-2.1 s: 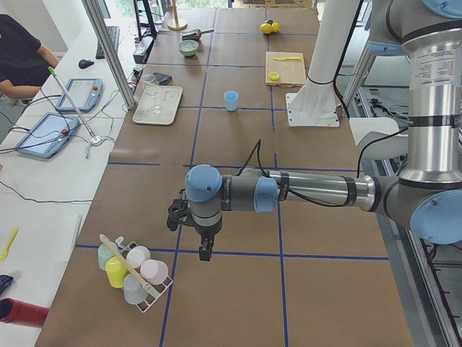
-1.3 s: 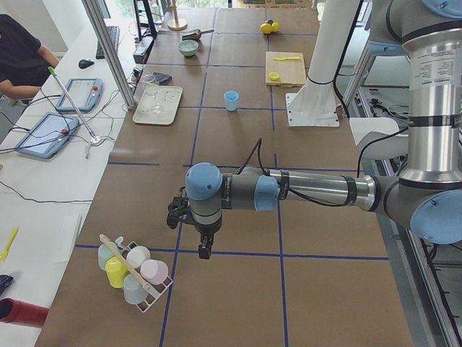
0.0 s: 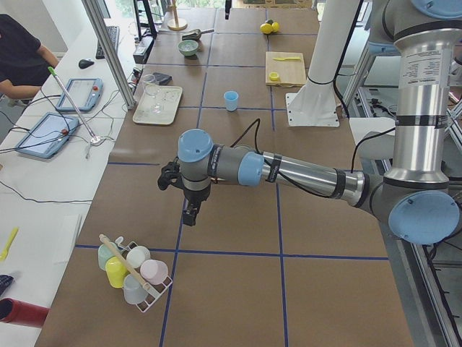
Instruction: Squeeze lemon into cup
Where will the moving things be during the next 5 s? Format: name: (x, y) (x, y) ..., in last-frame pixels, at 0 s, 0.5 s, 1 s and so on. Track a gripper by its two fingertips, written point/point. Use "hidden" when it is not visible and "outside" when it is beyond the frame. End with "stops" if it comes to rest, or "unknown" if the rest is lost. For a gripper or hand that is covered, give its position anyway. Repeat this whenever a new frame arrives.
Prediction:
robot's left gripper: (192, 223)/(203, 200) (189, 189)/(201, 171) (189, 179)/(200, 161) (189, 176)/(200, 158) stops
robot's right gripper: (228, 23)/(229, 18) (239, 41)/(240, 36) (255, 60)/(257, 54) (269, 74)/(270, 67) (274, 81)/(275, 73) (274, 81)/(275, 74) (274, 82)/(275, 74) (274, 82)/(275, 75) (274, 81)/(275, 76) (273, 80)/(274, 75) (272, 78)/(272, 75)

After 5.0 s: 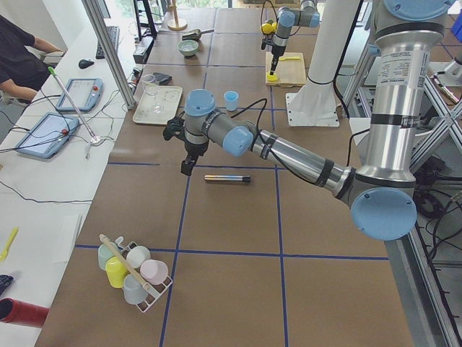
yellow lemon slice: (272, 76) (271, 74) (269, 72) (265, 71) (257, 71) (247, 73) (235, 83) (232, 86) stops
robot's right gripper: (272, 77)/(272, 75) (272, 74)/(272, 73) (271, 72)/(271, 71) (268, 69)/(268, 68) (262, 65)/(262, 65) (248, 73)/(249, 72) (236, 82)/(237, 82) (232, 86)/(233, 85) stops

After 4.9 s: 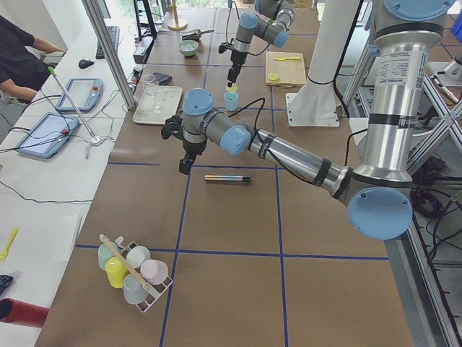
metal muddler with black tip: (227, 178) (227, 178) (227, 178) (227, 178) (227, 178) (227, 178) (227, 178) (227, 178) (227, 177) (222, 173) (208, 157)
robot's left gripper: (187, 173)/(198, 156) (187, 173)/(198, 155) (197, 172)/(204, 154) (214, 173)/(218, 156) (216, 176)/(219, 160) (218, 180)/(221, 165) (217, 183)/(220, 168) (216, 188)/(219, 172) (217, 187)/(219, 176) (215, 177)/(216, 172) (198, 161)/(199, 157)
robot's right gripper: (230, 89)/(234, 85) (230, 88)/(235, 83) (229, 84)/(234, 77) (223, 65)/(225, 56) (218, 41)/(217, 33) (218, 22)/(216, 16) (219, 16)/(217, 11) stops

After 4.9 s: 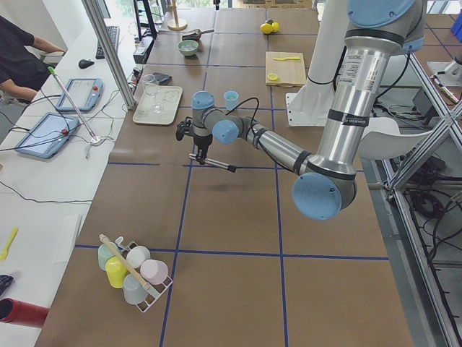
metal muddler with black tip: (212, 163) (194, 138) (195, 118) (198, 99) (201, 80) (209, 73) (218, 70) (221, 74) (224, 77) (227, 81) (229, 84)
robot's left gripper: (202, 164)/(204, 160) (183, 137)/(185, 133) (186, 113)/(188, 110) (183, 88)/(186, 84) (192, 76)/(195, 72) (208, 65)/(211, 61) (213, 67)/(215, 63) (219, 69)/(221, 65) (219, 71)/(222, 68) (223, 76)/(225, 73) (225, 84)/(227, 81)
robot's right gripper: (219, 13)/(216, 8) (219, 13)/(217, 8) (225, 12)/(224, 7) (228, 8)/(229, 2) (230, 4)/outside stops

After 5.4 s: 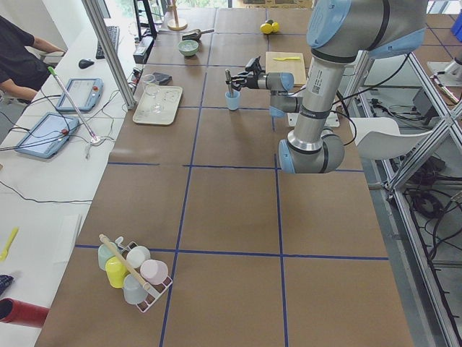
metal muddler with black tip: (230, 87) (226, 77) (222, 66) (221, 71) (222, 93) (223, 115) (225, 137) (226, 151) (227, 159) (228, 166) (229, 171)
robot's left gripper: (226, 82)/(228, 79) (227, 71)/(230, 69) (224, 54)/(227, 51) (211, 60)/(216, 59) (215, 86)/(220, 84) (220, 113)/(224, 109) (216, 135)/(219, 130) (216, 161)/(218, 155) (214, 174)/(215, 169) (216, 176)/(217, 171) (222, 173)/(222, 169)

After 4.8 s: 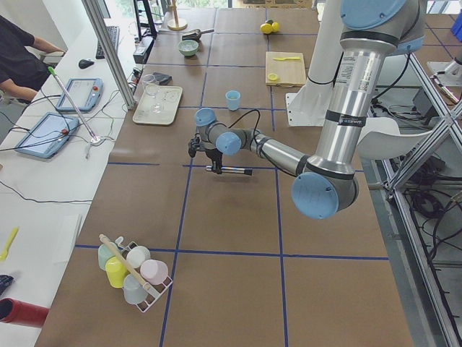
robot's left gripper: (219, 174)/(220, 169) (221, 175)/(221, 170) (219, 178)/(220, 172) (214, 176)/(216, 161) (198, 166)/(201, 150) (176, 177)/(184, 161) (164, 221)/(176, 201) (170, 261)/(181, 235) (175, 262)/(184, 236) (177, 259)/(185, 233) (178, 257)/(186, 231)

